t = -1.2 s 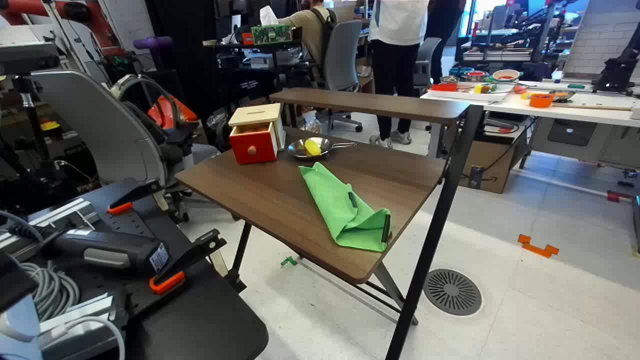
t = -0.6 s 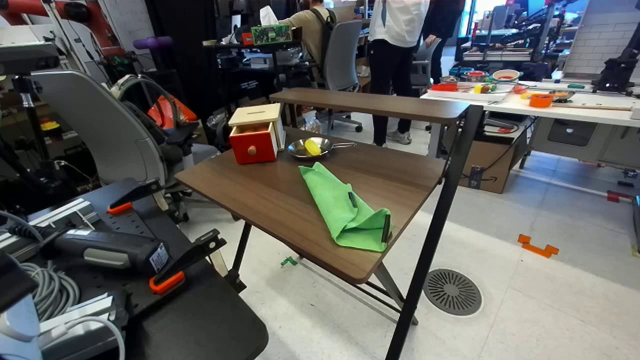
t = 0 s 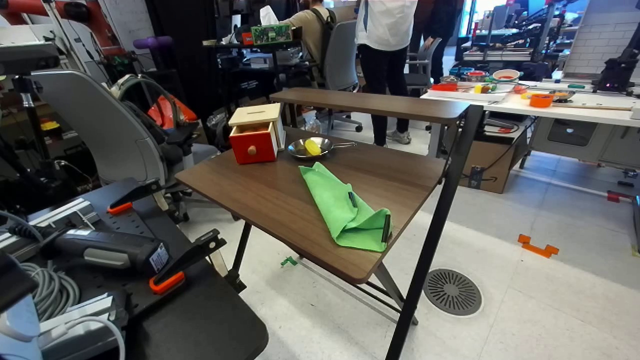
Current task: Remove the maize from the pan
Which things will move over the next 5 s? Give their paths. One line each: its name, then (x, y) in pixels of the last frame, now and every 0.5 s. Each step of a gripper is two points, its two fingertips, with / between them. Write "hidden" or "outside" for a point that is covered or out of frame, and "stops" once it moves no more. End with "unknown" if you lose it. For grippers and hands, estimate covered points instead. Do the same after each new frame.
gripper: (260, 5)/(232, 3) (297, 62)/(267, 56) (317, 89)/(283, 87) (324, 113)/(291, 115) (324, 128)/(294, 133) (324, 137)/(295, 141) (324, 143)/(295, 146) (318, 147)/(301, 149) (315, 149)/(308, 150) (320, 146)/(313, 147) (326, 128)/(318, 129)

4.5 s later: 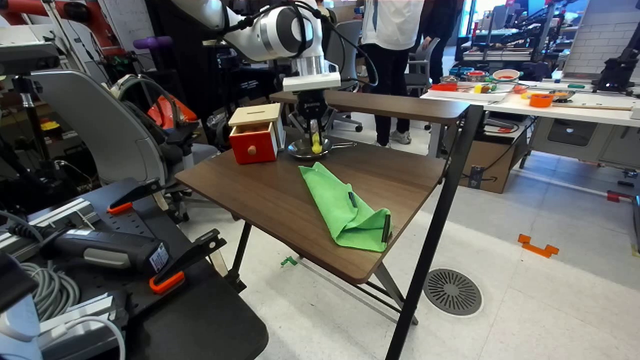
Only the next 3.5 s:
yellow toy maize: (316, 143) (310, 144) (304, 144) (297, 149) (286, 171) (281, 187) (280, 194) (278, 196)
gripper: (321, 145)/(314, 146) (326, 127)/(318, 128) (324, 126)/(314, 127) (296, 152)/(285, 151) (277, 178)/(267, 176) (283, 189)/(274, 187) (288, 195)/(271, 192) (302, 154)/(269, 146)

